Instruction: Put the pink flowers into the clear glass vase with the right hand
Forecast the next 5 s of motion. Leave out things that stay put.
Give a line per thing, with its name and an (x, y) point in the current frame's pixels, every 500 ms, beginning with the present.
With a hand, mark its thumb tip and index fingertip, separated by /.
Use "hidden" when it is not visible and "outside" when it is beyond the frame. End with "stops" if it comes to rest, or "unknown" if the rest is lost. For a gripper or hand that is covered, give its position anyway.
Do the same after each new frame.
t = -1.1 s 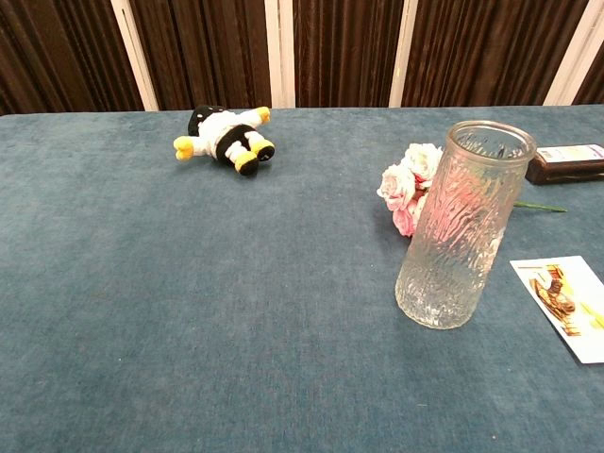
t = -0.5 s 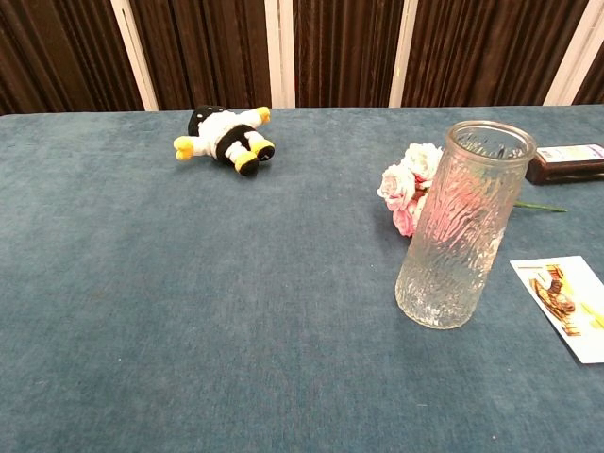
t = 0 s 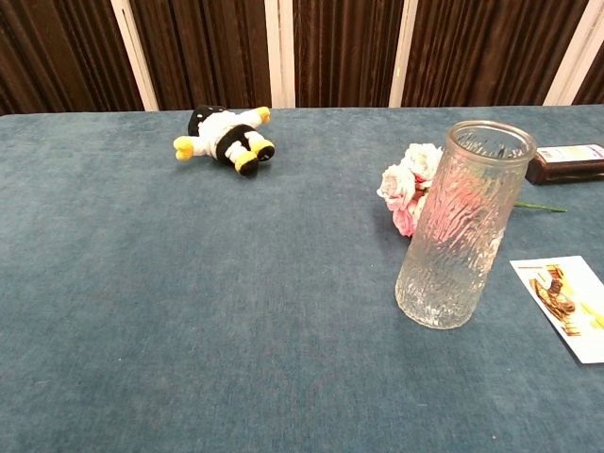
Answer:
pink flower bouquet: (451, 193) (451, 193) (451, 193) (451, 193) (451, 193) (453, 194) (455, 181) (467, 99) (523, 4) (512, 0) (487, 0)
right robot hand: outside outside (558, 196)/(515, 127) (500, 220)/(461, 161) (466, 221)/(437, 177) (457, 213)/(441, 190) (458, 188)/(448, 173) (469, 125)/(459, 96) outside outside outside

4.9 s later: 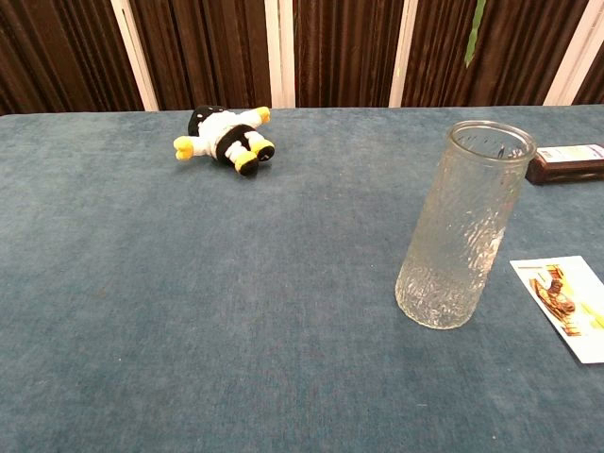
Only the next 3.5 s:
pink flower bouquet: (483, 0) (502, 0) (533, 9) (522, 61) (510, 86) (510, 91) stops
right robot hand: outside outside outside (548, 8)/(566, 2) (531, 85)/(550, 59) (589, 99)/(600, 68) outside outside

